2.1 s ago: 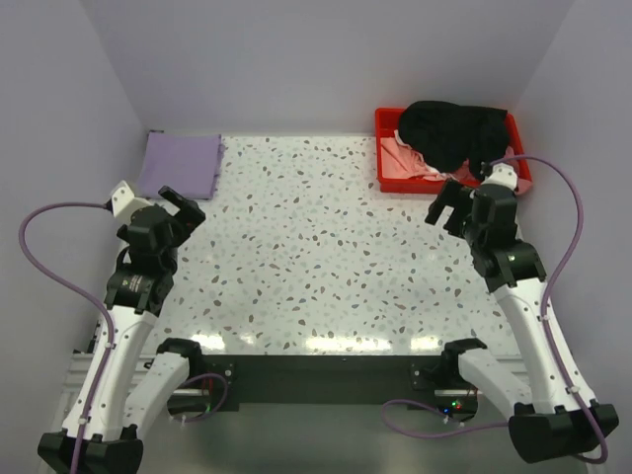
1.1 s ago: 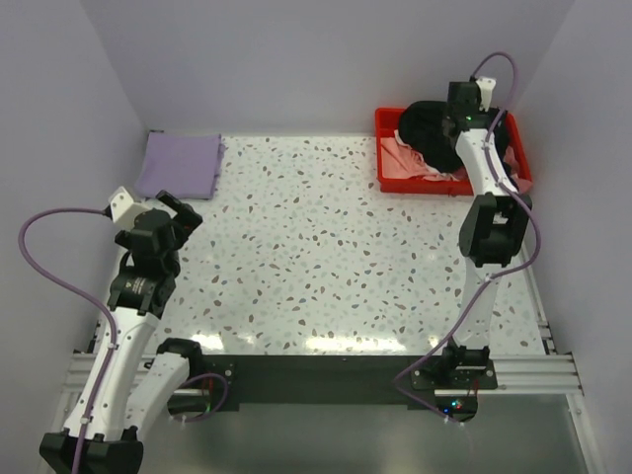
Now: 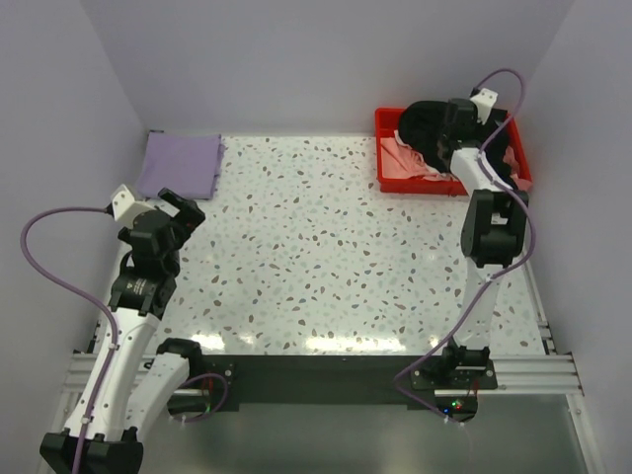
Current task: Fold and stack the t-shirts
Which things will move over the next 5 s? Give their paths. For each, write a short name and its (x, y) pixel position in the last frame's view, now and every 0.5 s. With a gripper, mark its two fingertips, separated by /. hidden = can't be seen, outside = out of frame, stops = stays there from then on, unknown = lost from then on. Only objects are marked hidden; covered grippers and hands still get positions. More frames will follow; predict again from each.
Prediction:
black t-shirt: (453, 134) (453, 134) (447, 134) (354, 127) (278, 157) (308, 249) (308, 249) (308, 249) (303, 244) (299, 233) (301, 212)
robot's left gripper: (165, 226)/(192, 201) (167, 226)/(194, 201) (169, 224)/(196, 200) (184, 226)/(210, 204) (189, 232)/(214, 211) (215, 262)/(240, 244) (230, 253)/(254, 236) (244, 227)/(253, 222) (249, 215)/(249, 215) (239, 194)/(240, 194) (195, 160)/(195, 160)
robot's right gripper: (457, 130)/(486, 143) (476, 134)/(477, 135) (458, 132)/(459, 132) (365, 75)/(366, 75) (322, 107)/(323, 107) (361, 218)/(395, 220) (377, 237)/(412, 239) (374, 243)/(409, 244) (353, 259)/(378, 258) (366, 230)/(367, 230) (418, 180)/(418, 180)

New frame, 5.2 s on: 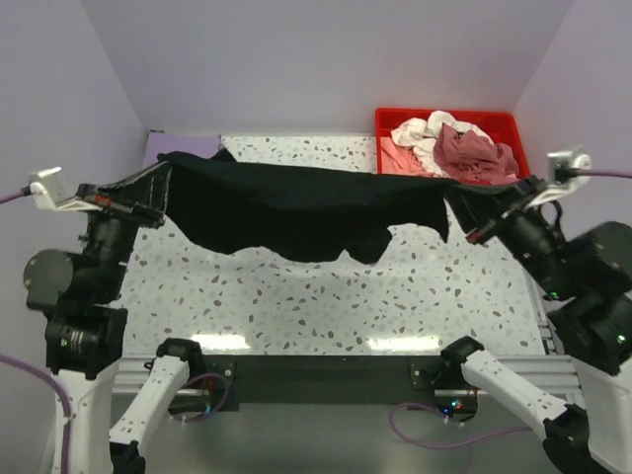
black t-shirt: (301, 205) (293, 223) (303, 197) (311, 207) (316, 265) (316, 263) (316, 255) (324, 243) stops
robot's left gripper: (166, 159)/(167, 159) (165, 126)/(166, 126) (205, 107)/(205, 107) (202, 251)/(231, 235) (209, 240)/(237, 223) (232, 235)/(257, 220) (236, 248)/(264, 235) (261, 286)/(292, 279) (220, 262)/(251, 246) (205, 274)/(235, 255) (199, 284)/(228, 264)
robot's right gripper: (441, 179)/(441, 179) (433, 139)/(434, 139) (404, 97)/(405, 97) (416, 232)/(437, 232) (376, 245)/(410, 242) (351, 292)/(382, 289) (360, 254)/(391, 255) (360, 212)/(390, 212) (348, 276)/(379, 268) (328, 337)/(349, 311) (337, 312)/(338, 312)

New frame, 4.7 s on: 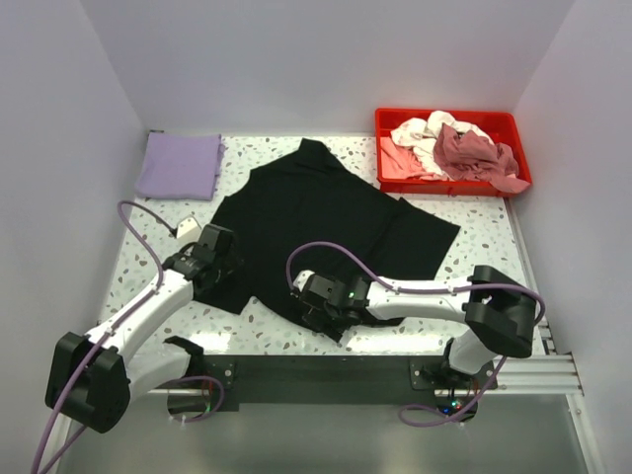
black t-shirt: (324, 242) (324, 239) (316, 228) (308, 225) (308, 225) (308, 225) (308, 225) (308, 225) (308, 225) (310, 226) (319, 232)
robot's left gripper: (201, 280)/(231, 261) (199, 284)/(227, 263) (195, 285)/(224, 264) (193, 290)/(221, 268) (190, 311)/(216, 286) (199, 291)/(204, 286) (209, 286)/(209, 286) stops
robot's right gripper: (333, 330)/(346, 309) (334, 300)/(334, 299) (330, 241)/(331, 239) (321, 213)/(335, 189) (322, 234)/(351, 217) (332, 267)/(361, 254) (332, 279)/(362, 271) (325, 262)/(356, 259) (320, 255)/(342, 253) (340, 262)/(341, 262) (380, 309)/(389, 309)

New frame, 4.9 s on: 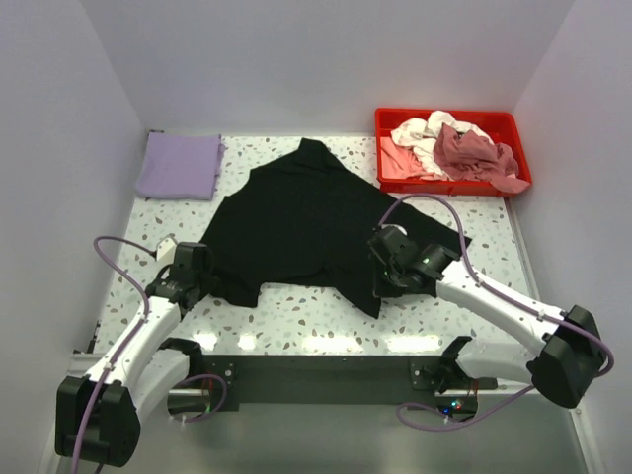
black t-shirt: (318, 231) (322, 235) (322, 235) (322, 235) (323, 232) (328, 203) (279, 176) (237, 227) (283, 275) (308, 276) (311, 273)
robot's left gripper: (207, 283)/(207, 283) (206, 283)/(206, 283) (206, 280)/(206, 280) (206, 279)/(206, 279) (206, 278)/(206, 278) (197, 185)/(197, 185) (118, 84)/(118, 84) outside (147, 77)/(148, 77) (242, 175)/(242, 175) (241, 169)/(242, 169)
robot's right gripper: (373, 294)/(375, 294) (375, 317)/(410, 316) (347, 338)/(376, 319) (360, 333)/(383, 321) (375, 324)/(376, 324) (392, 207)/(392, 207) (471, 124)/(472, 124) (515, 161)/(516, 161) (439, 167)/(440, 167) (403, 210)/(403, 210) (400, 197)/(400, 196)

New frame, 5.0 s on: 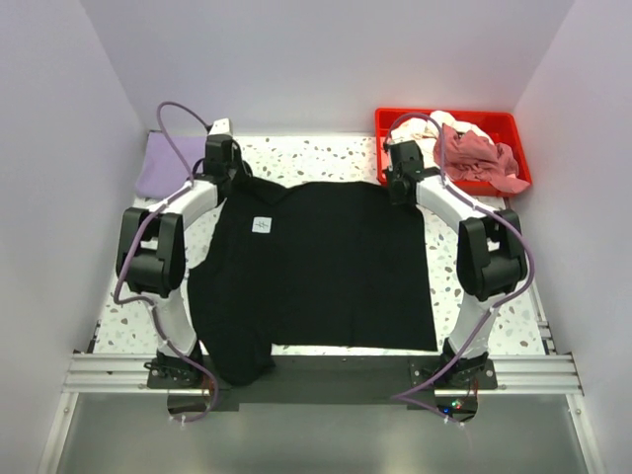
black t-shirt: (311, 273) (312, 276) (312, 282) (311, 291) stops
robot's left gripper: (241, 169)/(242, 169) (232, 182)/(233, 182) (226, 217)/(226, 217) (221, 259)/(222, 258) (204, 293)/(230, 269) (204, 235)/(231, 217) (213, 231)/(238, 219) (212, 227)/(224, 223) (215, 228)/(215, 228) (203, 215)/(203, 214) (187, 221)/(201, 210)
robot's right gripper: (400, 197)/(400, 196) (405, 188)/(406, 188) (408, 202)/(408, 202) (412, 214)/(412, 214) (404, 244)/(438, 237) (380, 228)/(412, 224) (373, 231)/(403, 229) (377, 235)/(408, 233) (381, 236)/(410, 235) (388, 234)/(411, 234) (394, 232)/(417, 234)

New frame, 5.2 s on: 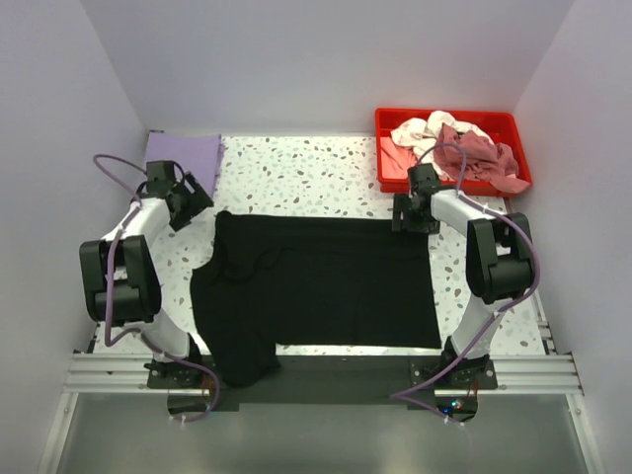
robot's left gripper: (191, 221)/(212, 205) (211, 206)/(234, 202) (218, 211)/(233, 212) (225, 215)/(226, 215) (214, 211)/(214, 211) (220, 198)/(221, 197) (195, 207)/(219, 189) (183, 266)/(205, 246) (198, 266)/(198, 266) (178, 279)/(178, 279) (163, 284)/(176, 250)

